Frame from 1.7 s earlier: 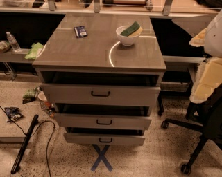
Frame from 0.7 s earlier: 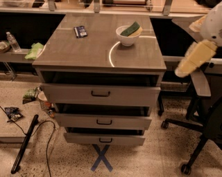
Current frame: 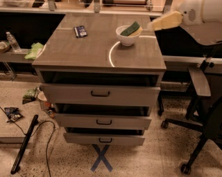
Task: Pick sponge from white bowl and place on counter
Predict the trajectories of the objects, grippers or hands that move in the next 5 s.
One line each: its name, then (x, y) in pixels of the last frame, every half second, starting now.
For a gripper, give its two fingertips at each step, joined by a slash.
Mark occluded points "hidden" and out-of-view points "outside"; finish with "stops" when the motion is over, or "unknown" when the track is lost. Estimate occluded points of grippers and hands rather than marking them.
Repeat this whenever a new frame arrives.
green and yellow sponge: (131, 30) (131, 30) (131, 30) (131, 30) (131, 30) (131, 30) (130, 30) (127, 29) (125, 27) (121, 28) (117, 29)
white bowl: (128, 36) (128, 36) (128, 36) (128, 36) (128, 36) (127, 36) (127, 36) (123, 35) (121, 34) (117, 35) (112, 37)
robot gripper with yellow fingers: (149, 27)/(172, 9) (137, 22)/(161, 12) (132, 21)/(156, 13) (130, 21)/(152, 16) (125, 21)/(147, 21) (125, 24)/(142, 27) (125, 28)/(137, 32) (126, 27)/(133, 31) (125, 23)/(131, 27) (121, 25)/(127, 29) (117, 27)/(123, 31)

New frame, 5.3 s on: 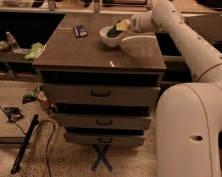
green and yellow sponge: (117, 29) (116, 29) (116, 29) (116, 28) (117, 28) (117, 28) (119, 28) (119, 29) (119, 28) (119, 26) (120, 21)
robot gripper with yellow fingers: (117, 27)/(123, 31) (116, 27)/(122, 31) (116, 27)/(122, 31) (116, 25)/(122, 29) (116, 25)/(122, 29) (116, 25)/(123, 29) (118, 26)/(124, 29) (112, 26)/(126, 31) (115, 25)/(125, 30) (118, 23)/(124, 26) (119, 16)/(125, 19)

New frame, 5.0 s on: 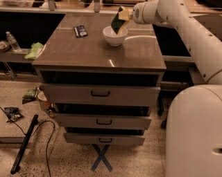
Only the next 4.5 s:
green and yellow sponge: (120, 21) (134, 15) (142, 20) (146, 31) (142, 40) (136, 41) (133, 40) (125, 46) (120, 50) (120, 50)
robot gripper with yellow fingers: (119, 16)/(125, 19) (134, 9)/(139, 13) (141, 14)/(146, 18) (145, 25)/(150, 29) (141, 34)/(147, 39) (132, 35)/(143, 42) (125, 33)/(146, 46) (120, 31)/(148, 44) (120, 31)/(146, 37) (128, 20)/(152, 24)

